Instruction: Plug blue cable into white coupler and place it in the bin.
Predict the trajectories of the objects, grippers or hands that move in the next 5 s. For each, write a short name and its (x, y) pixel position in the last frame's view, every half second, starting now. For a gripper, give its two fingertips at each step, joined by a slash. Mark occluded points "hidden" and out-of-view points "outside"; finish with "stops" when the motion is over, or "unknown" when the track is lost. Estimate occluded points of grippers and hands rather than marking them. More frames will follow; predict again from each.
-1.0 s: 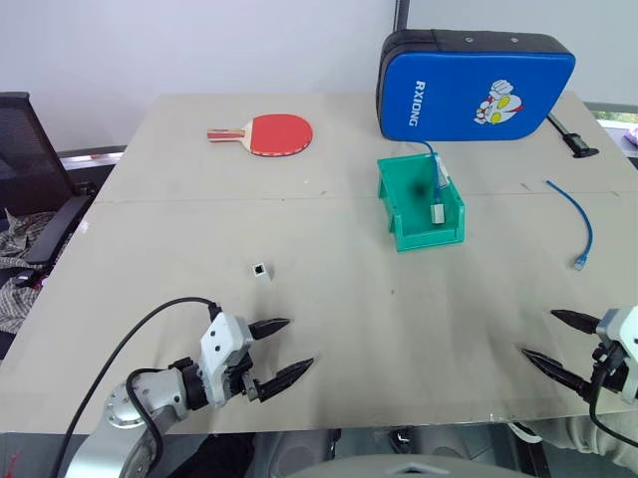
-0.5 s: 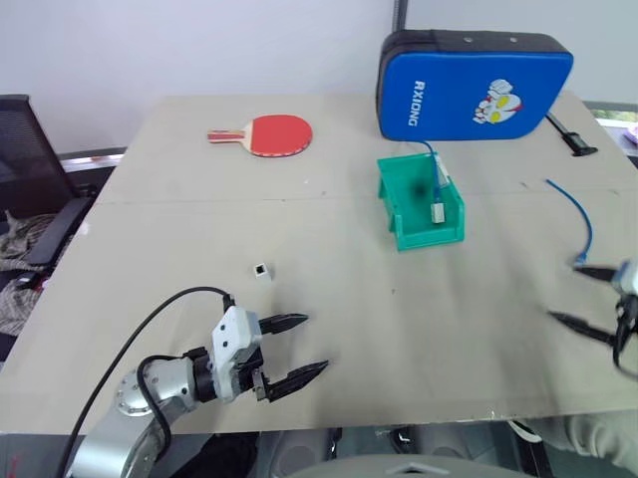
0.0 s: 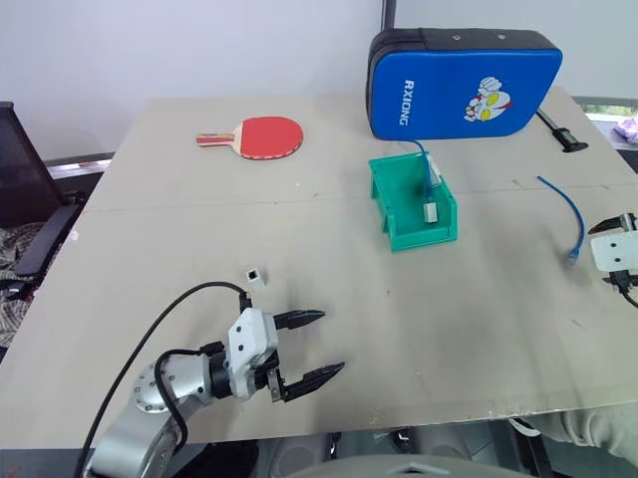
blue network cable: (577, 216) (560, 210) (511, 245) (434, 282) (433, 286) (432, 284) (435, 280) (442, 260) (446, 262) (450, 257) (455, 252)
left gripper: (326, 314)/(346, 362) (323, 310)/(345, 360) (323, 298)/(345, 345) (323, 285)/(345, 329) (336, 265)/(354, 309) (359, 264)/(369, 310) (379, 286)/(381, 296) (390, 271)/(393, 279) (382, 273)/(386, 282) (329, 269)/(335, 280) (276, 265)/(284, 278)
right gripper: (587, 233)/(595, 275) (554, 240)/(563, 258) (478, 264)/(481, 274) (376, 290)/(376, 301) (396, 271)/(386, 317) (423, 272)/(401, 313) (442, 305)/(421, 341) (424, 295)/(404, 313) (405, 261)/(391, 269) (404, 260)/(394, 267) (404, 259)/(397, 266)

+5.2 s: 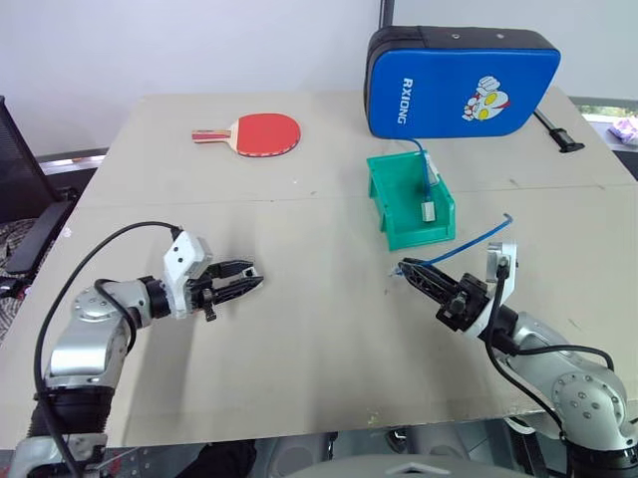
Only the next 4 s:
blue network cable: (457, 250) (444, 243) (427, 231) (410, 220) (391, 218) (392, 217) (442, 187) (448, 144) (427, 157)
white coupler: (251, 274) (288, 276) (331, 279) (374, 282) (373, 282) (377, 281) (396, 252) (408, 212) (404, 221)
left gripper: (254, 264)/(264, 278) (294, 269)/(303, 283) (340, 274)/(346, 288) (385, 279)/(390, 294) (384, 279)/(389, 294) (375, 275)/(381, 293) (352, 258)/(363, 282) (338, 241)/(357, 264) (323, 253)/(343, 275)
right gripper: (404, 259)/(398, 265) (396, 262)/(391, 268) (386, 263)/(381, 270) (375, 264)/(372, 272) (370, 266)/(367, 274) (374, 264)/(370, 272) (402, 228)/(398, 237) (431, 168)/(414, 186) (479, 204)/(450, 232)

